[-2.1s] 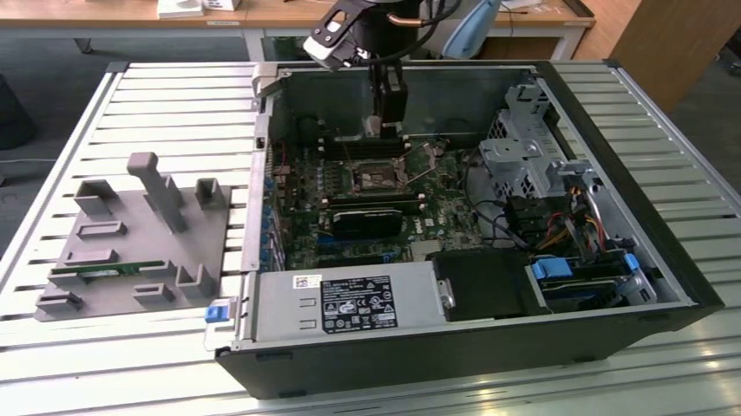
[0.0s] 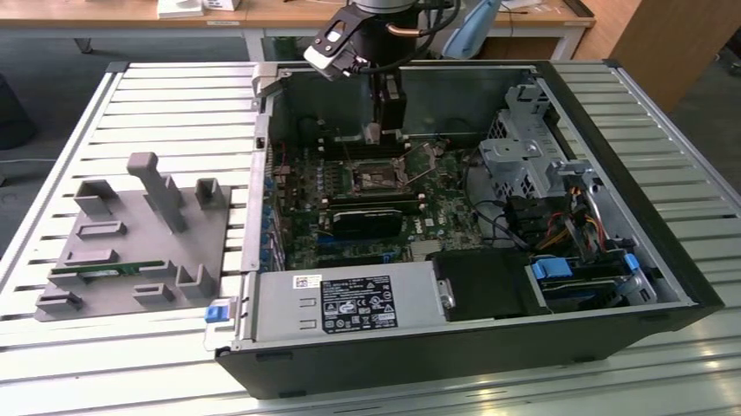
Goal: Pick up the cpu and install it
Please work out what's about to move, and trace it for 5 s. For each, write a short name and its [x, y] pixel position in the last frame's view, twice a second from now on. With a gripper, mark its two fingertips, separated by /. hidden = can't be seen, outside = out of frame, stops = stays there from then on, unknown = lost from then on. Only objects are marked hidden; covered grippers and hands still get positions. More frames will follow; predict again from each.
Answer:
square silver CPU: [382, 134] [382, 135] [381, 136] [381, 137] [381, 139] [381, 141] [380, 144] [380, 147] [379, 150] [379, 153] [378, 157]
gripper: [387, 149]/[382, 130] [387, 150]/[382, 131] [387, 150]/[382, 131] [387, 152]/[382, 133] [386, 156]/[381, 137] [386, 156]/[381, 136] [385, 159]/[380, 140] [384, 163]/[379, 143] [383, 166]/[379, 146] [383, 170]/[378, 150] [382, 173]/[378, 154]

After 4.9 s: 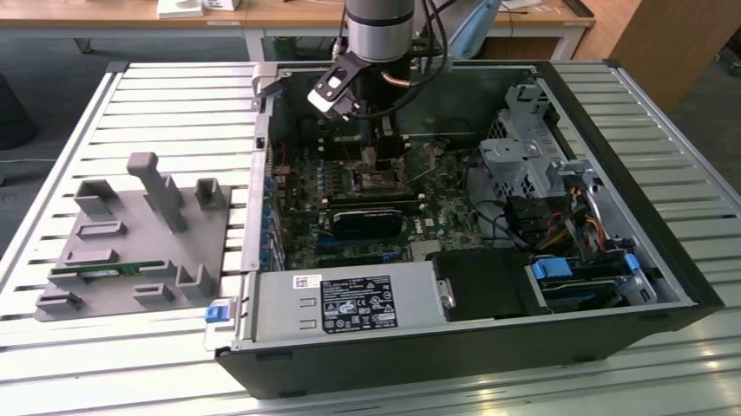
square silver CPU: [379, 156] [378, 159] [377, 162] [377, 164] [376, 167] [376, 169] stops
gripper: [382, 173]/[378, 153] [381, 176]/[377, 156] [380, 178]/[376, 159] [380, 181]/[376, 161] [380, 183]/[376, 164] [380, 184]/[376, 165] stops

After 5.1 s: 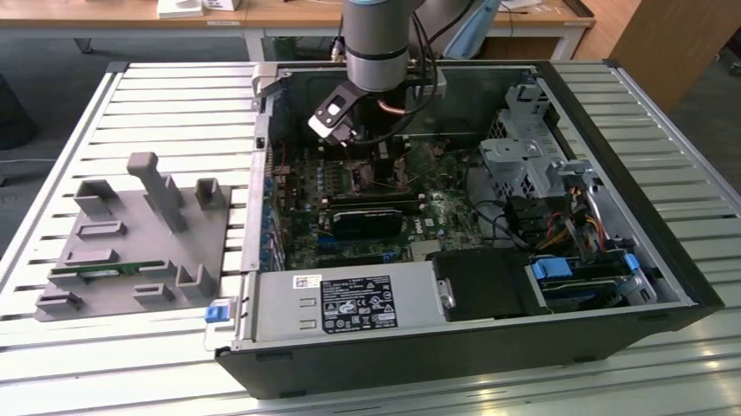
gripper: [380, 189]/[376, 170] [380, 190]/[376, 171] [380, 190]/[376, 171] [380, 191]/[376, 169] [380, 191]/[376, 169] [380, 190]/[376, 168] [380, 186]/[377, 170] [379, 182]/[378, 172] [379, 176]/[379, 176] stops

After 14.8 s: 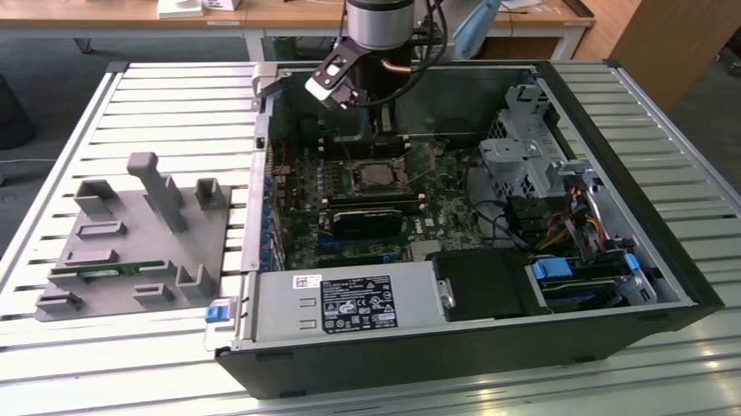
gripper: [380, 157]/[380, 157] [381, 156]/[380, 156] [381, 156]/[381, 156] [387, 156]/[387, 155] [388, 154]/[388, 154] [389, 154]/[389, 153] [393, 153]/[393, 153] [394, 153]/[394, 153] [395, 153]/[395, 153] stops

